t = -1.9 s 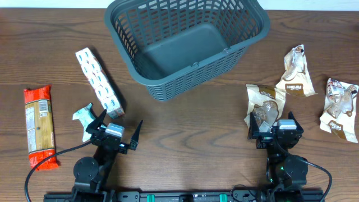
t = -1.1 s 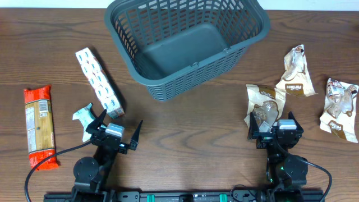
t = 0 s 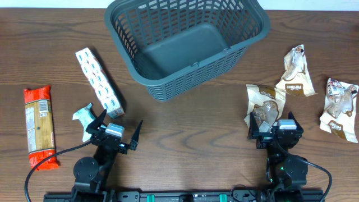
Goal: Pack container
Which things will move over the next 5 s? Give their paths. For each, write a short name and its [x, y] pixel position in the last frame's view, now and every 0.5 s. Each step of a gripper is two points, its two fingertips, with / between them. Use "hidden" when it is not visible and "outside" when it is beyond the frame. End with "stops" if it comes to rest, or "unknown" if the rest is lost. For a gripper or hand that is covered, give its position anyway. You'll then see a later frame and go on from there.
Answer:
robot's left gripper: [107, 111]/[137, 121] [107, 111]/[137, 121] [91, 105]/[123, 107] [82, 92]/[118, 91] [86, 99]/[112, 97] [101, 93]/[105, 92] [134, 79]/[136, 79] [153, 86]/[155, 86] [162, 104]/[163, 104] [174, 101]/[174, 101] [164, 89]/[164, 89]
robot's right gripper: [255, 114]/[286, 113] [254, 114]/[285, 114] [257, 103]/[285, 104] [264, 85]/[296, 89] [292, 49]/[292, 49] [281, 12]/[281, 12] [255, 18]/[255, 18] [247, 28]/[247, 28] [248, 29]/[248, 29] [246, 34]/[246, 34] [244, 35]/[244, 35]

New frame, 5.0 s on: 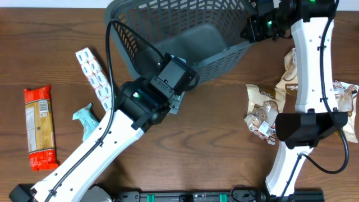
robot's left gripper: [164, 89]/[164, 89] [155, 82]/[156, 82] [147, 75]/[147, 75] [140, 72]/[141, 72] [134, 70]/[146, 73] [128, 74]/[146, 79] [104, 77]/[135, 85] [47, 97]/[84, 87] [55, 93]/[90, 85] stops
robot's right gripper: [244, 35]/[244, 35] [235, 43]/[235, 43] [235, 50]/[235, 50] [226, 54]/[226, 54] [227, 51]/[227, 51] [225, 33]/[230, 31] outside [325, 5]/[325, 5] [291, 22]/[291, 22] [272, 24]/[272, 24] [261, 23]/[261, 23]

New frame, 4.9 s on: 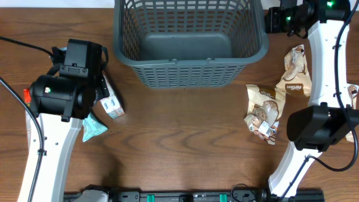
grey plastic basket: [191, 42] [185, 42] [179, 42] stops
beige and brown snack pouch: [296, 72] [296, 72] [296, 72] [296, 72] [296, 72] [296, 72] [296, 72] [296, 72] [296, 73] [295, 71] [298, 53]
robot's right gripper: [262, 23]/[262, 23] [257, 23]/[257, 23] [252, 23]/[264, 22] [289, 24]/[317, 28] [325, 41]/outside [310, 61]/[339, 64] [291, 59]/[316, 61] [286, 54]/[311, 55] [280, 65]/[303, 66] [293, 66]/[293, 66] [293, 51]/[293, 51]

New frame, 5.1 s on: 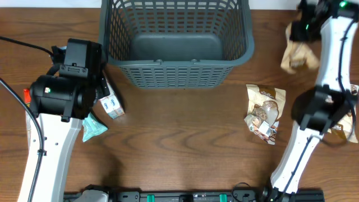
beige and brown snack pouch: [299, 49] [252, 27] [197, 35] [186, 62] stops
beige and brown snack pouch: [265, 113] [265, 113] [265, 113] hidden [265, 113] [265, 113] [265, 113] [265, 113] [265, 113] [265, 112] [268, 106]
robot's right gripper: [297, 33]/[297, 33] outside [184, 32]/[184, 32] [181, 57]/[185, 33] outside [317, 33]/[350, 49] [295, 90]/[325, 107] [270, 105]/[293, 119] [259, 98]/[280, 109] [255, 101]/[276, 112] [266, 101]/[271, 104]

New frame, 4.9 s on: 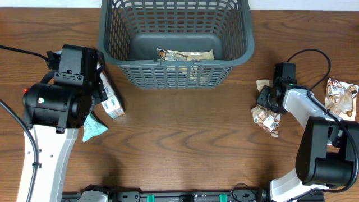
beige and brown snack pouch: [267, 108] [270, 97] [246, 38] [202, 7] [182, 34] [186, 54] [186, 55] [187, 53] [187, 52] stops
robot's right gripper: [264, 101]/[272, 105] [270, 93]/[270, 93] outside outside [180, 44]/[180, 44] [180, 58]/[183, 40] outside [350, 43]/outside [346, 82]/outside [339, 95]/outside [325, 102]/[348, 105]

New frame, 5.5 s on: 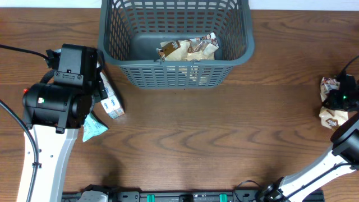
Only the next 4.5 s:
beige and brown snack pouch: [335, 104] [327, 84] [263, 52] [185, 17] [168, 38] [161, 49] stops
robot's left gripper: [52, 94]/[89, 85] [52, 94]/[89, 85] [52, 94]/[89, 85] [52, 94]/[89, 85] [52, 94]/[89, 85] [51, 95]/[89, 85] [61, 87]/[92, 71] [63, 92]/[89, 71] [68, 89]/[94, 74] [77, 88]/[102, 76]
robot's right gripper: [329, 104]/[333, 105] [320, 92]/[322, 93] outside [179, 6]/[180, 4] [175, 45]/[180, 33] outside [316, 17]/[351, 21] [304, 34]/[334, 37] [303, 35]/[333, 35] [301, 34]/[331, 34]

